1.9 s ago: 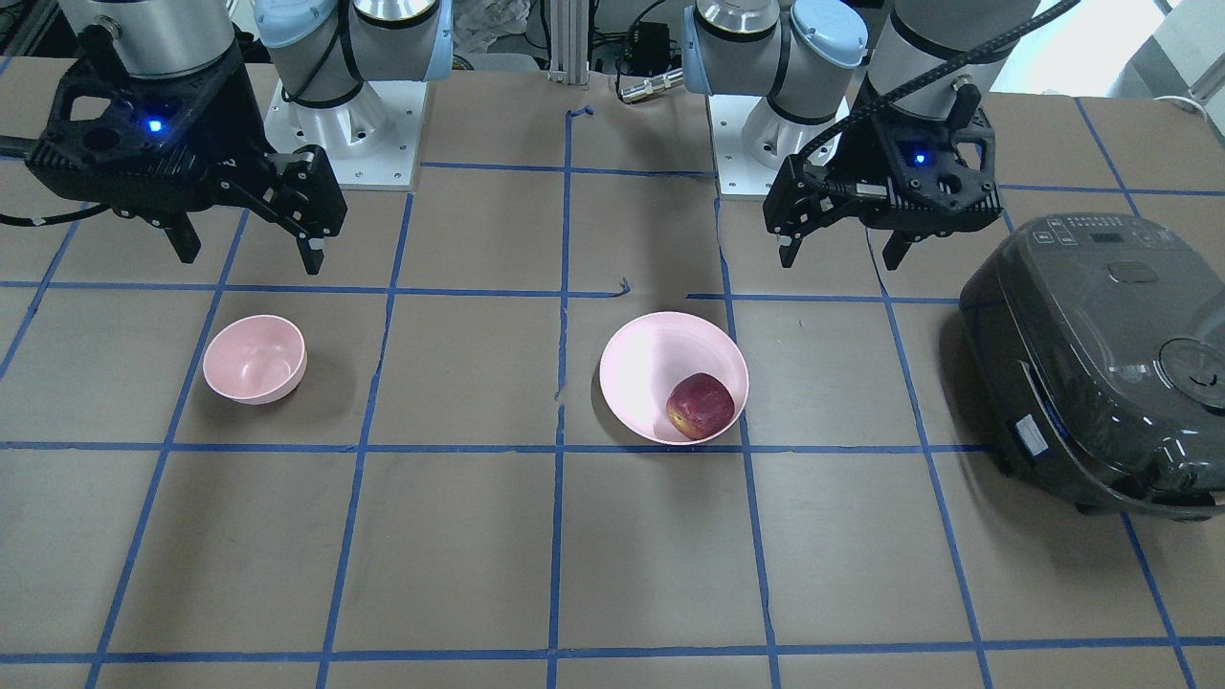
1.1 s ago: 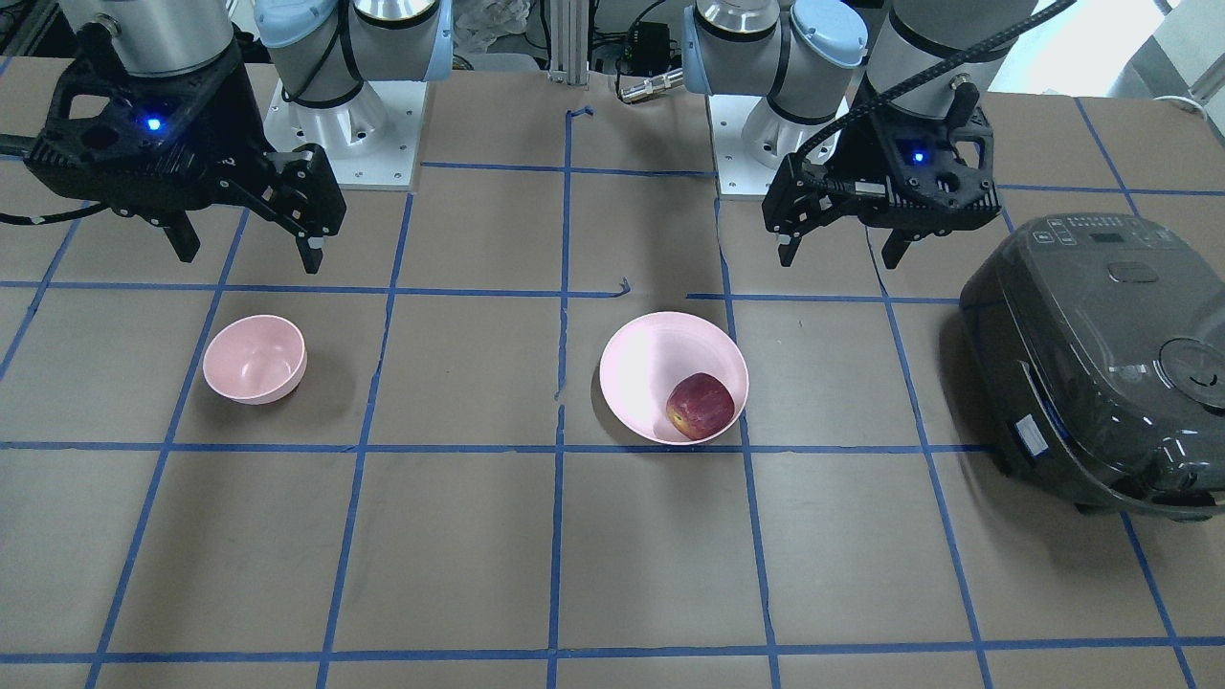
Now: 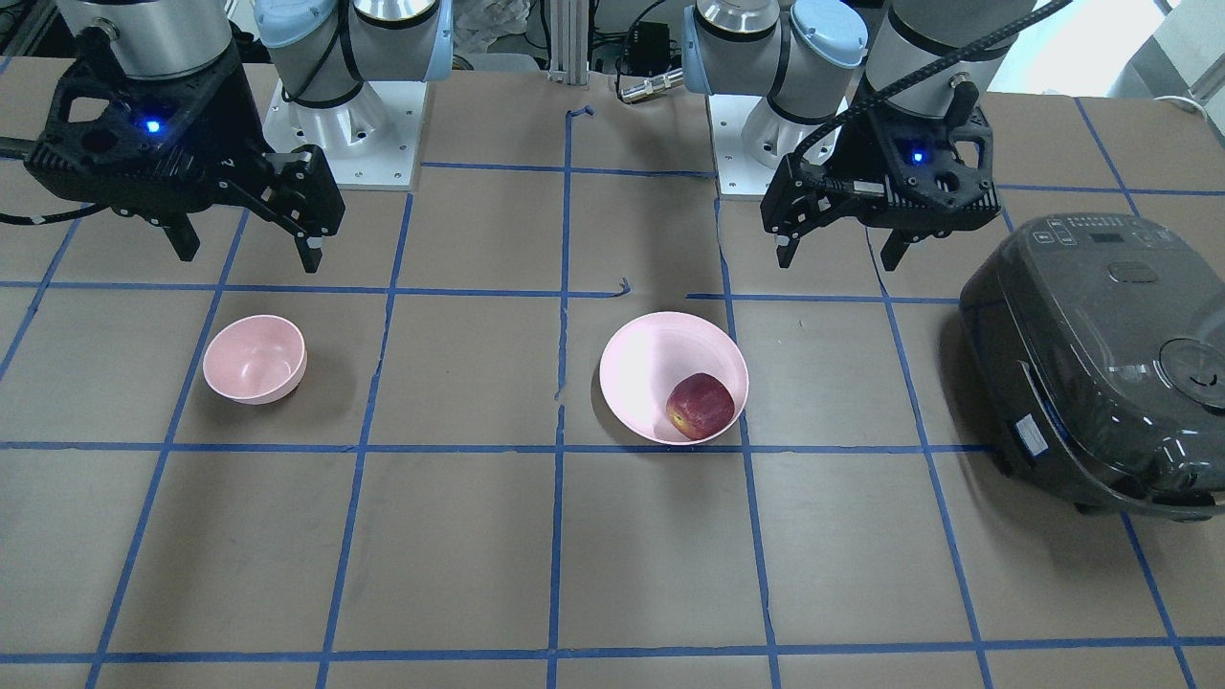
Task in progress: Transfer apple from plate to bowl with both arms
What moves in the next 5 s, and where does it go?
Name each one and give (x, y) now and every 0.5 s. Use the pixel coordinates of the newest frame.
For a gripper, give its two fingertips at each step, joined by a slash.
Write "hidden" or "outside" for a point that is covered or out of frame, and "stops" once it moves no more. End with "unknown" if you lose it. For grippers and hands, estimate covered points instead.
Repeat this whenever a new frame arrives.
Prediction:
small pink bowl: (255, 358) (255, 358) (255, 358) (255, 358) (255, 358) (255, 358) (255, 359) (256, 363) (310, 366) (380, 368) (450, 371)
robot's left gripper: (881, 264)/(786, 262) (877, 269)/(783, 267) (875, 272)/(781, 269) (876, 267)/(782, 265) (871, 268)/(777, 266) (855, 271)/(762, 268) (840, 274)/(749, 271) (793, 313)/(708, 315) (762, 364)/(690, 376) (740, 372)/(682, 400) (731, 390)/(676, 419)
robot's right gripper: (309, 264)/(196, 253) (310, 258)/(198, 247) (288, 253)/(177, 245) (179, 270)/(73, 264) (151, 314)/(60, 315) (220, 344)/(149, 346) (236, 355)/(195, 356) (213, 360)/(210, 360) (264, 377)/(261, 377) (394, 370)/(390, 370) (436, 364)/(419, 365)

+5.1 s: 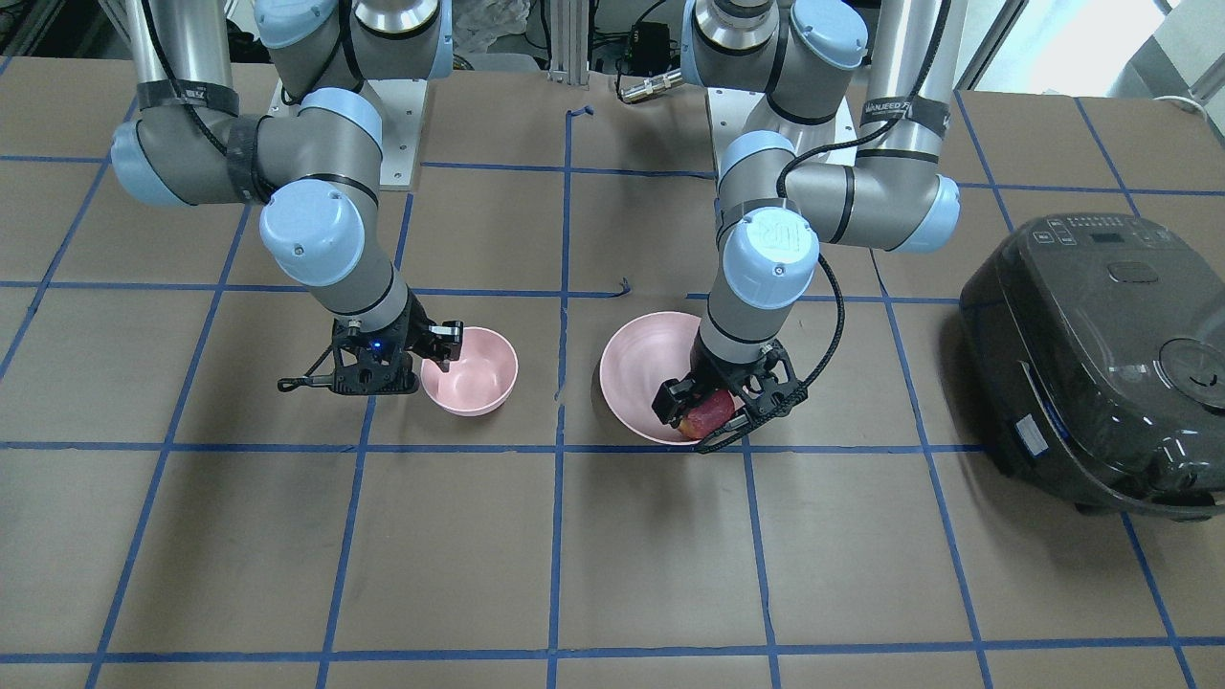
red apple: (704, 408) (695, 402) (666, 393) (597, 376) (528, 360) (483, 362) (468, 372) stops
robot's left gripper: (728, 391)/(675, 421) (720, 396)/(680, 417) (680, 383)/(630, 391) (587, 355)/(532, 355) (531, 347)/(476, 349) (504, 354)/(450, 357) (494, 368)/(441, 369) (502, 370)/(442, 370) (509, 368)/(443, 366) (619, 344)/(541, 338) (779, 282)/(695, 278)
robot's right gripper: (441, 365)/(411, 366) (405, 370)/(323, 369) (333, 282)/(224, 277) (323, 253)/(209, 246) (326, 227)/(216, 220) stops

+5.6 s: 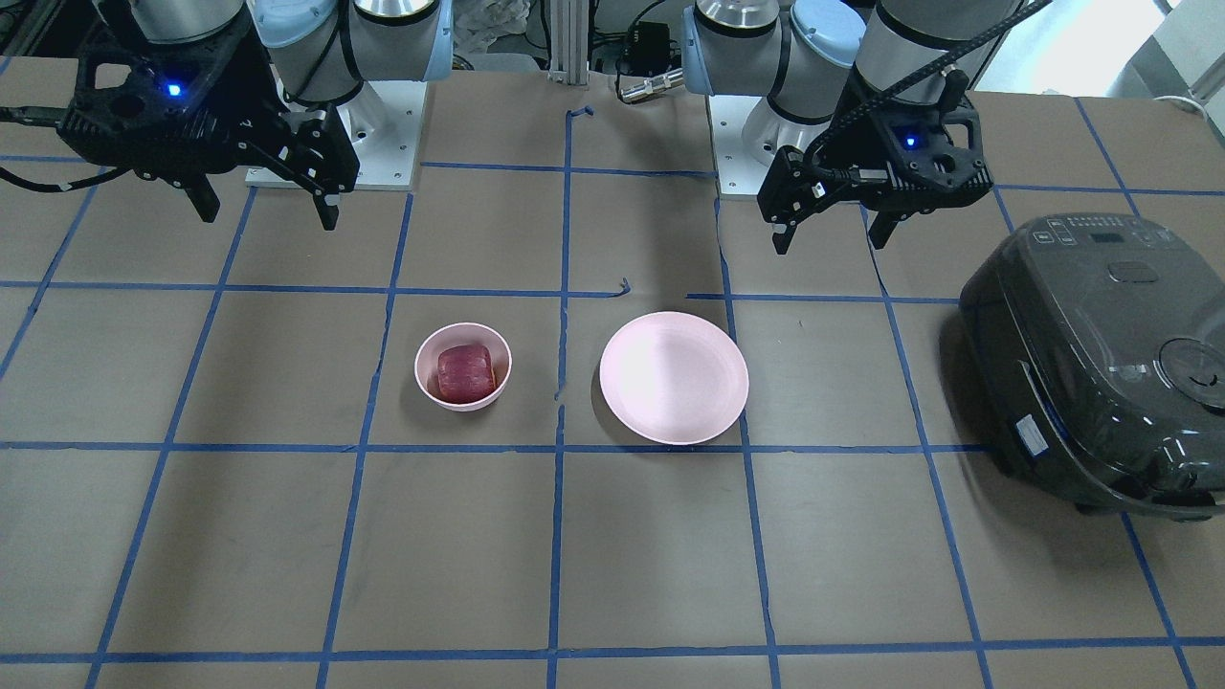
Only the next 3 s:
robot's left gripper: (869, 244)/(782, 250) (877, 230)/(790, 237) (888, 228)/(798, 234) (890, 230)/(799, 234) (886, 234)/(795, 238) stops

